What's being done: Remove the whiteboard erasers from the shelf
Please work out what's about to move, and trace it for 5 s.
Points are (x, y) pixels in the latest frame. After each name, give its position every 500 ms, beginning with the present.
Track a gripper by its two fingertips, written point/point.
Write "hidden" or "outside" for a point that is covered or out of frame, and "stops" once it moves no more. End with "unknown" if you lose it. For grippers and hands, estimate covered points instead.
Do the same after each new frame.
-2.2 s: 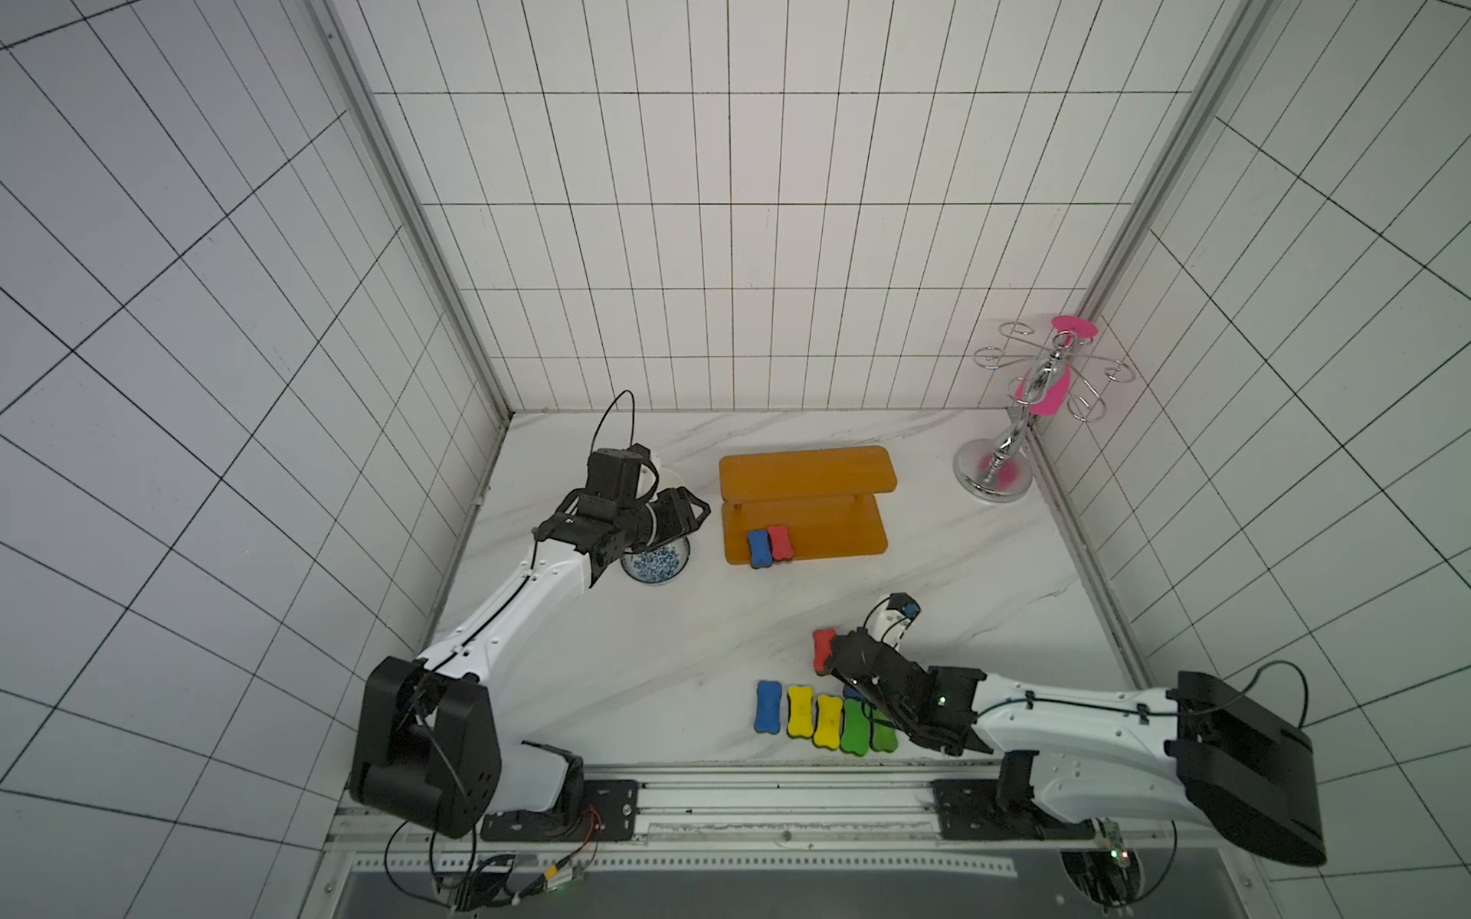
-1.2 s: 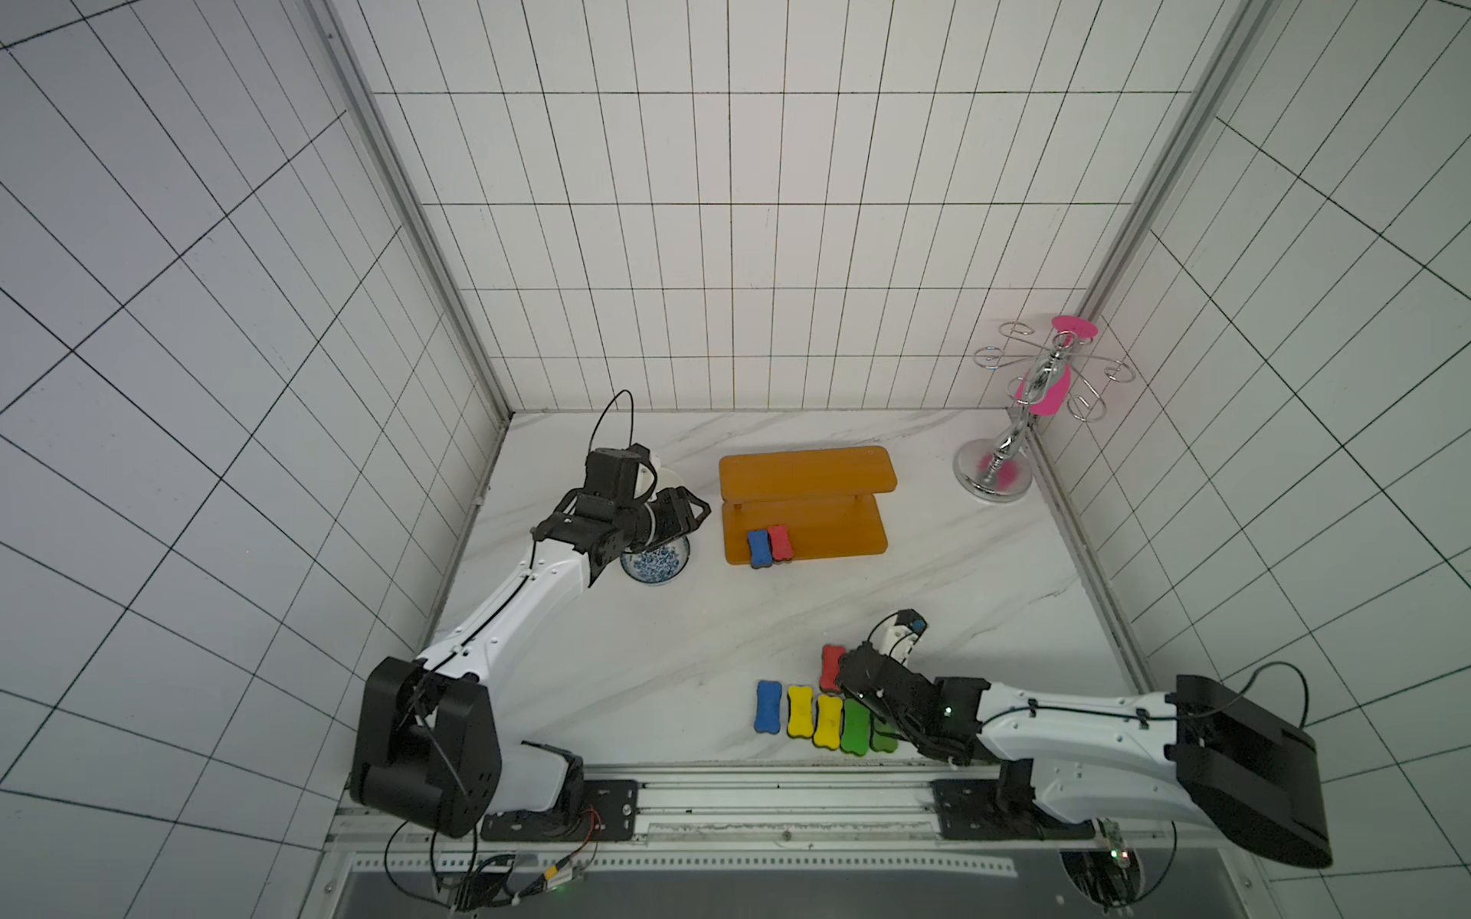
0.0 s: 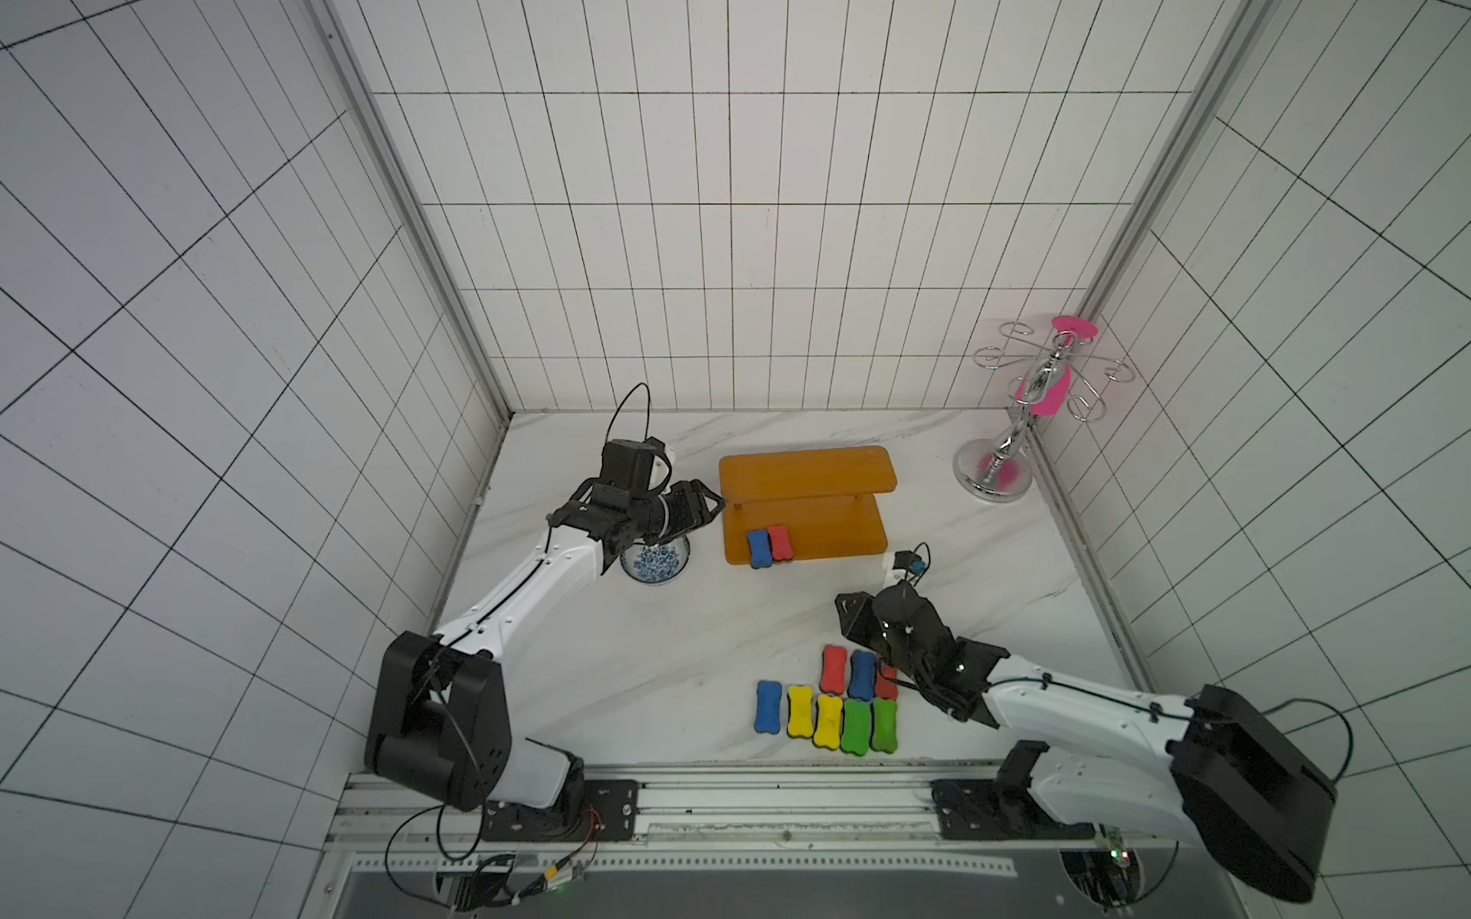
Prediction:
red whiteboard eraser: (779, 542) (779, 542) (779, 542) (779, 542) (779, 542) (785, 546) (792, 549) (798, 555) (804, 565) (807, 574) (819, 584)
robot's right gripper: (836, 600)/(846, 604) (825, 561)/(831, 566) (808, 530)/(814, 538) (787, 535)/(797, 544) (783, 537)/(793, 544) (786, 537)/(787, 538) (794, 539)/(795, 539) (808, 544)/(809, 545) (812, 562)/(813, 563) (817, 570)/(817, 570) (837, 570)/(838, 571)

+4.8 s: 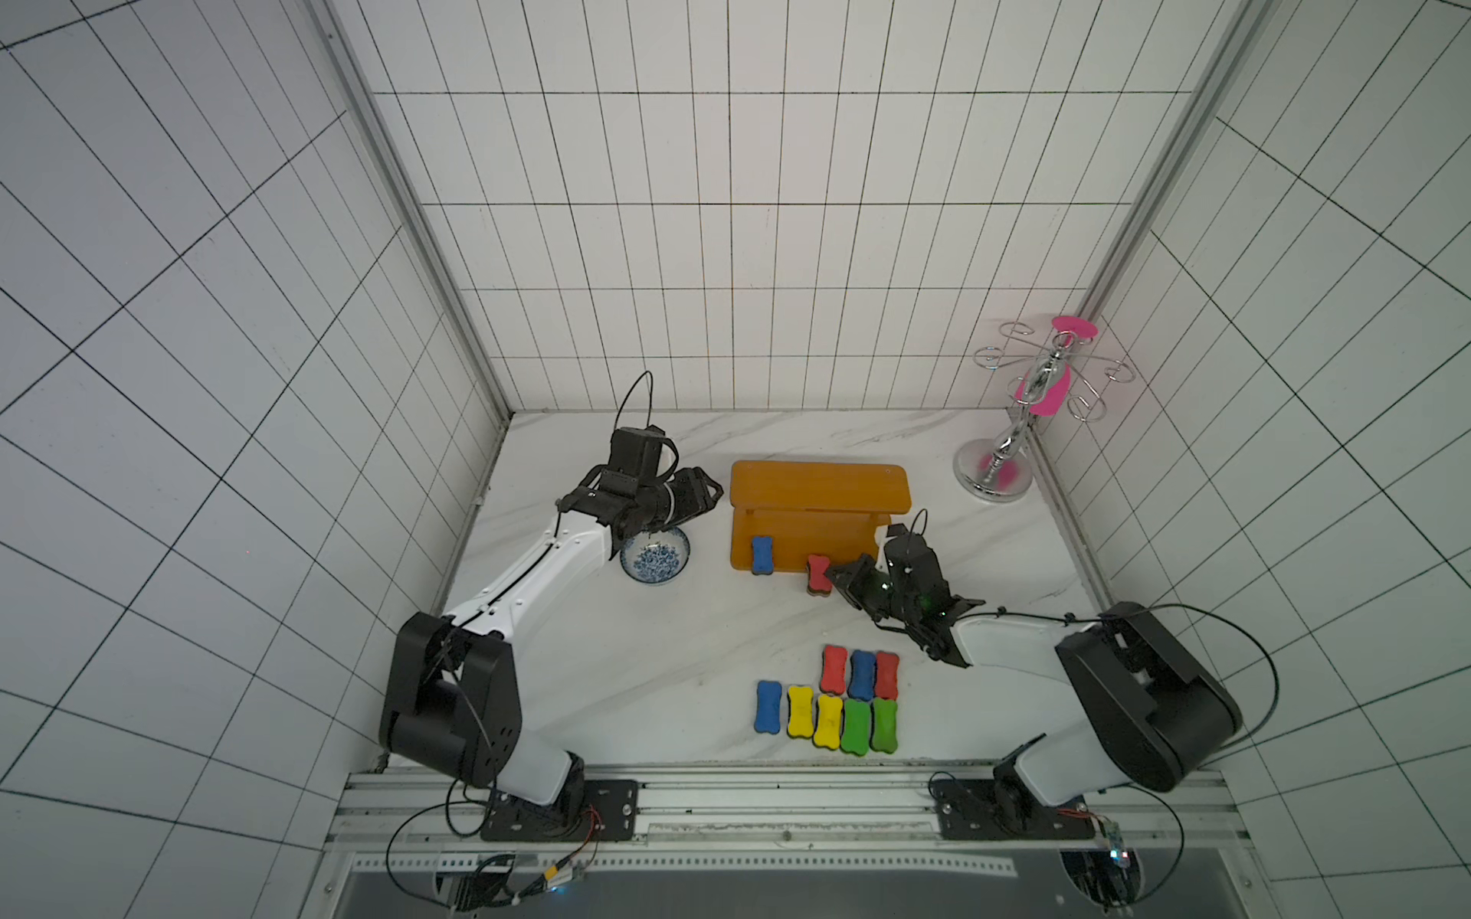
red whiteboard eraser: (818, 574) (821, 597) (807, 646) stops
robot's left gripper: (695, 504)/(722, 491) (679, 532)/(707, 520) (672, 535)/(701, 522) (670, 534)/(700, 522) (669, 534)/(699, 522) (669, 534)/(699, 521) (669, 534)/(699, 522) (669, 535)/(699, 522) stops
robot's right gripper: (827, 570)/(828, 571) (830, 595)/(831, 596) (815, 644)/(816, 645) (809, 643)/(810, 644) (811, 653)/(812, 654) (807, 655)/(812, 657) (808, 655)/(814, 659) (809, 654)/(818, 659) (807, 635)/(817, 639) (780, 553)/(790, 558) (784, 545)/(795, 550)

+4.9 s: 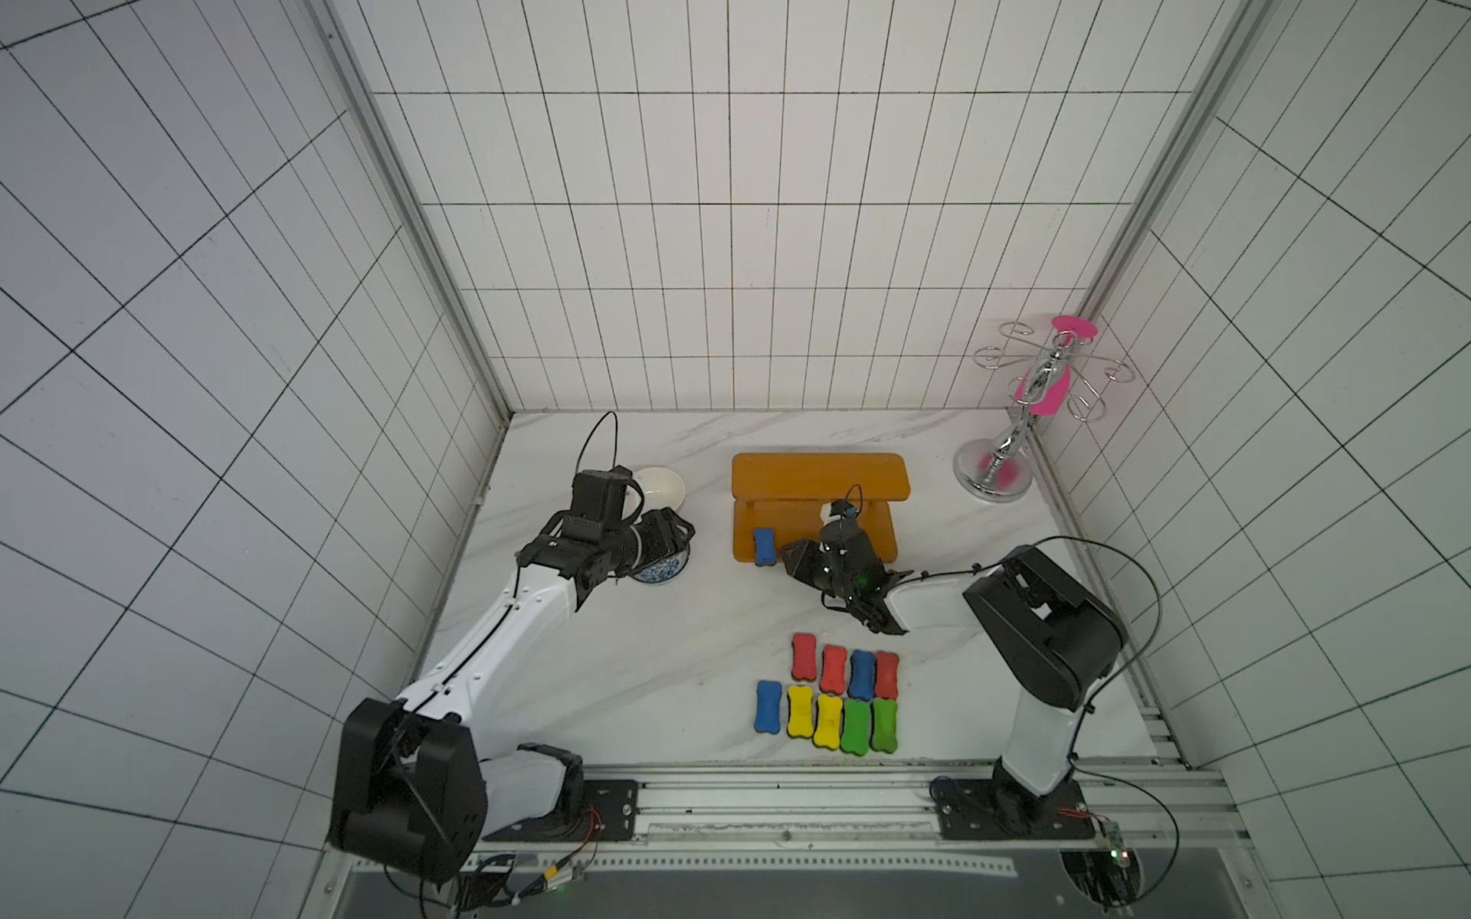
blue whiteboard eraser: (763, 547) (772, 542) (769, 542) (763, 545) (765, 562) (752, 620) (765, 636) (771, 645) stops
robot's right gripper: (783, 548)/(793, 554) (779, 538)/(789, 544) (778, 539)/(780, 539) (771, 539)/(772, 539) (773, 555)/(774, 555) (762, 614)/(763, 615) (773, 630)/(774, 631) (781, 646)/(783, 647) stops

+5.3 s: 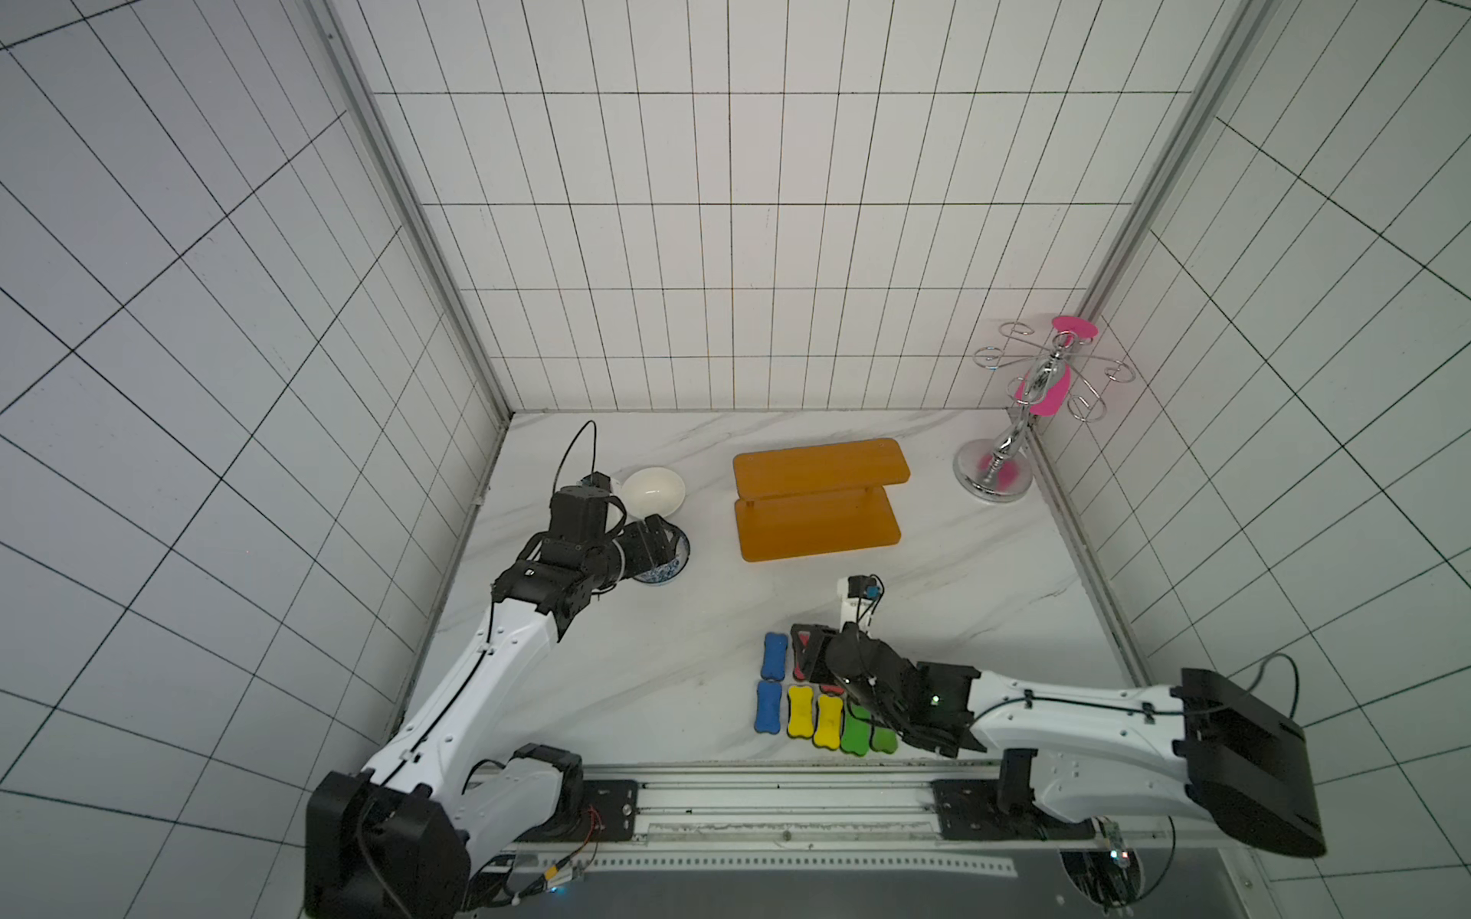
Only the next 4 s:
robot's left gripper: (635, 550)/(677, 533) (584, 534)/(641, 526) (570, 521)/(624, 518) (556, 520)/(609, 510) stops
robot's right gripper: (793, 628)/(814, 632) (971, 550)/(1040, 566) (976, 552)/(1036, 566) (982, 521)/(1039, 538) (967, 527)/(1023, 538) stops

